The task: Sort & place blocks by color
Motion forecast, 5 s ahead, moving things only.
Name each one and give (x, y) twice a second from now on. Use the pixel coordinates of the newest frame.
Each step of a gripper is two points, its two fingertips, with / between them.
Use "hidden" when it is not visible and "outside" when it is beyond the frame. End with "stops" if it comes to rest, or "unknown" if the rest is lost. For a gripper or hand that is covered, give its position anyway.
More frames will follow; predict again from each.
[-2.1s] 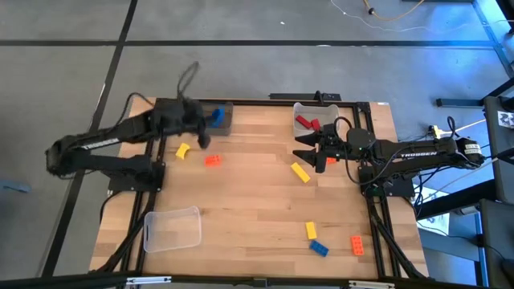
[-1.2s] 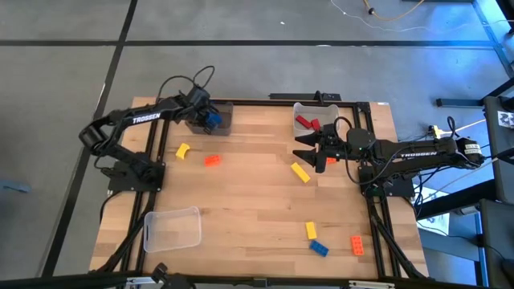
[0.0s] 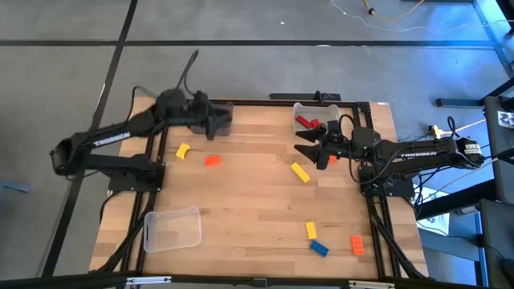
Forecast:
blue block: (319, 248) (319, 248) (319, 248) (319, 248) (319, 248) hidden hidden hidden hidden (268, 167) (246, 161)
robot's left gripper: (229, 114)/(232, 119) (230, 151)/(229, 160) (230, 146)/(229, 154) (230, 146)/(230, 154) (230, 146)/(230, 154) (230, 146)/(230, 154) (230, 145)/(230, 154) (229, 145)/(230, 153) (229, 145)/(230, 153) (230, 145)/(230, 152) (240, 153)/(241, 161)
robot's right gripper: (294, 147)/(295, 134) (296, 144)/(296, 130) (296, 145)/(296, 132) (303, 192)/(304, 179) (326, 247)/(335, 230) (319, 256)/(328, 238) (320, 252)/(327, 239) (339, 248)/(340, 241) (309, 232)/(309, 226) (265, 171)/(267, 164) (246, 169)/(247, 162)

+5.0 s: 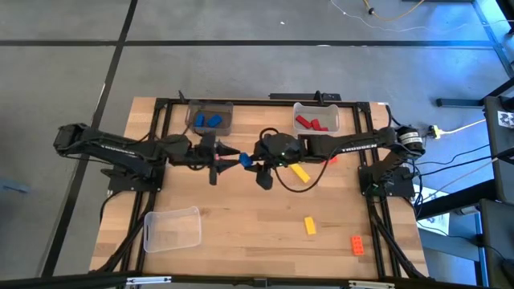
blue block: (246, 161) (246, 161) (246, 162) (230, 149) (220, 140) (221, 139) (220, 136) (216, 116) (216, 119) (220, 123) (220, 123)
robot's left gripper: (240, 153)/(241, 161) (246, 155)/(246, 167) (246, 158)/(246, 164) (225, 139)/(226, 146) (218, 135)/(218, 141) (218, 135)/(218, 141) (217, 132)/(218, 137) (211, 103)/(215, 108) (222, 118)/(225, 121) stops
robot's right gripper: (246, 169)/(247, 162) (246, 171)/(247, 164) (246, 171)/(247, 164) (284, 177)/(288, 158) (287, 170)/(290, 157) (286, 162)/(286, 149) (286, 162)/(286, 149) (286, 160)/(286, 148) stops

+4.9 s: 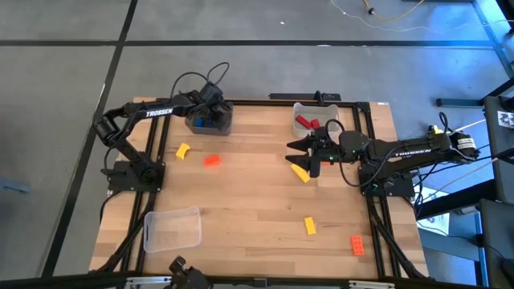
long yellow block: (300, 172) (300, 172) (300, 172) (300, 172) (300, 172) (300, 172) (300, 172) hidden hidden (268, 152) (264, 153)
robot's left gripper: (216, 114)/(221, 118) (217, 115)/(222, 119) (215, 111)/(224, 119) (222, 104)/(228, 113) (226, 139)/(225, 152) stops
robot's right gripper: (286, 157)/(287, 145) (286, 157)/(287, 145) (286, 157)/(287, 145) (286, 157)/(287, 145) (286, 156)/(287, 144) (285, 157)/(287, 145) (295, 172)/(307, 161) (299, 179)/(310, 168) (302, 179)/(307, 175) (286, 169)/(289, 164) (265, 158)/(267, 153)

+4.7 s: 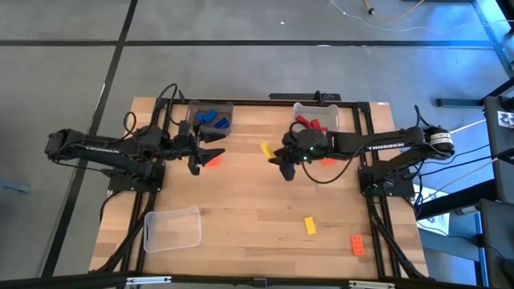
long yellow block: (268, 152) (261, 153) (253, 155) (246, 157) (246, 157) (230, 145) (222, 148) (209, 173) (197, 198) (190, 214) hidden
robot's left gripper: (225, 137)/(225, 149) (226, 137)/(226, 149) (245, 143)/(245, 154) (249, 149)/(248, 159) (249, 152)/(249, 156) (233, 139)/(233, 144) (224, 142)/(224, 147) (225, 142)/(225, 147) (210, 192)/(210, 197) (175, 217)/(175, 224) (178, 226)/(178, 233)
robot's right gripper: (270, 161)/(272, 156) (264, 157)/(266, 152) (252, 162)/(253, 156) (247, 167)/(247, 162) (247, 167)/(248, 162) (272, 166)/(277, 150) (290, 150)/(291, 140) stops

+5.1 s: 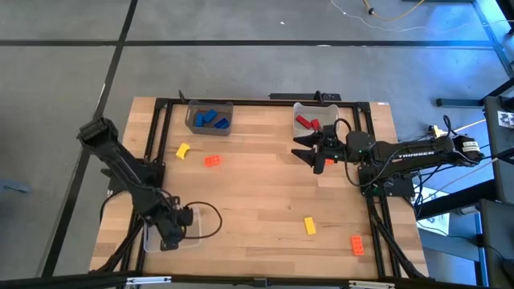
robot's left gripper: (178, 226)/(178, 232) (179, 224)/(179, 231) (176, 225)/(176, 238) (214, 153)/(216, 166) (229, 138)/(230, 148) stops
robot's right gripper: (291, 151)/(293, 140) (291, 151)/(293, 140) (291, 151)/(293, 140) (291, 151)/(293, 140) (291, 151)/(293, 140) (291, 150)/(293, 140) (300, 198)/(306, 191) (306, 219)/(321, 212) (303, 231)/(317, 225) (310, 229)/(315, 226) (322, 214)/(327, 209)

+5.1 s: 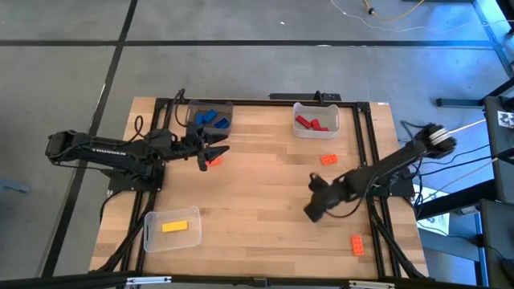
short yellow block: hidden (273, 164) (267, 153) (267, 154) (258, 158) (256, 160) (256, 160) (241, 157) (222, 153) (217, 152) (210, 170)
robot's left gripper: (228, 137)/(230, 147) (228, 137)/(230, 147) (230, 146)/(228, 157) (230, 145)/(229, 157) (254, 152)/(253, 165) (263, 155)/(262, 166) (262, 158)/(261, 164) (248, 150)/(248, 156) (226, 146)/(226, 151) (222, 144)/(222, 150) (220, 166)/(219, 172)
robot's right gripper: (313, 210)/(317, 206) (271, 168)/(272, 165) (267, 159)/(267, 153) (267, 160)/(267, 154) (256, 163)/(256, 158) (256, 167)/(255, 160) (256, 166)/(256, 160) (274, 167)/(279, 152) (290, 157)/(294, 145) (293, 146)/(294, 132) (293, 146)/(294, 132)

